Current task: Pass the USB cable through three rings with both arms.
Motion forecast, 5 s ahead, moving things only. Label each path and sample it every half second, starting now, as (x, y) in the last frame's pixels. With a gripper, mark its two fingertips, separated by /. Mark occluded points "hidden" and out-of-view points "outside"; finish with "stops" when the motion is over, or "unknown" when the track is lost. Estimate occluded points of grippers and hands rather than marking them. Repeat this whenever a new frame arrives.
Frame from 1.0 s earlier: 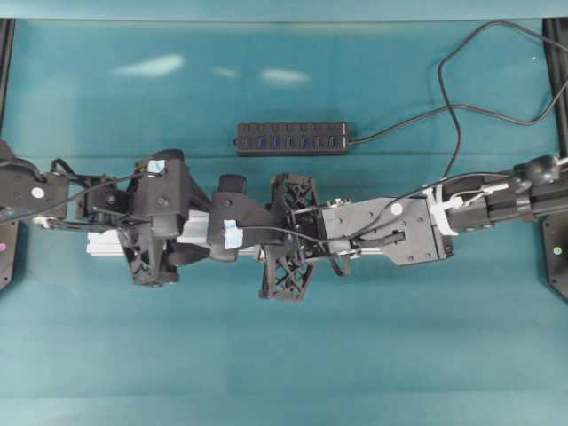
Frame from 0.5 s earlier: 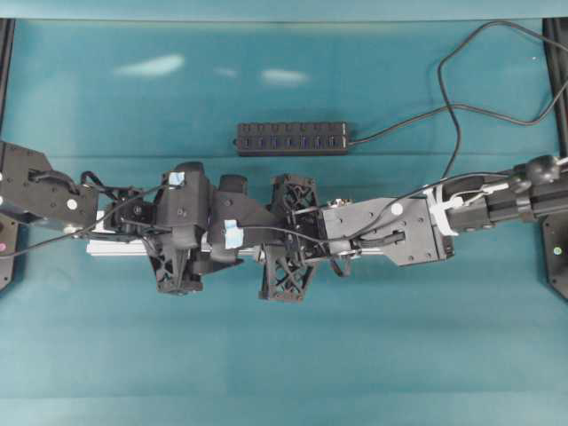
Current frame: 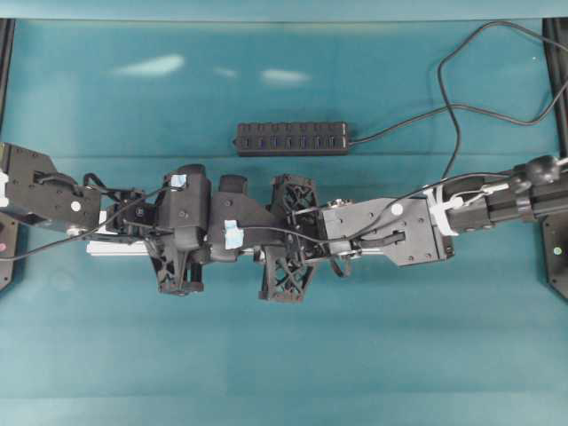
black USB cable: (459, 133) (457, 133) (453, 134) (447, 135) (437, 137) (431, 138) stops
robot's left gripper: (238, 231)/(238, 255) (240, 235)/(240, 249) (233, 236)/(233, 251) (224, 234)/(224, 248) (210, 227)/(210, 242) (208, 222)/(207, 238) stops
robot's right gripper: (253, 248)/(253, 246) (250, 250)/(251, 249) (251, 277)/(254, 245) (260, 285)/(265, 229) (275, 275)/(280, 218) (294, 270)/(298, 211) (305, 269)/(309, 210) (298, 271)/(300, 214) (298, 275)/(300, 218) stops

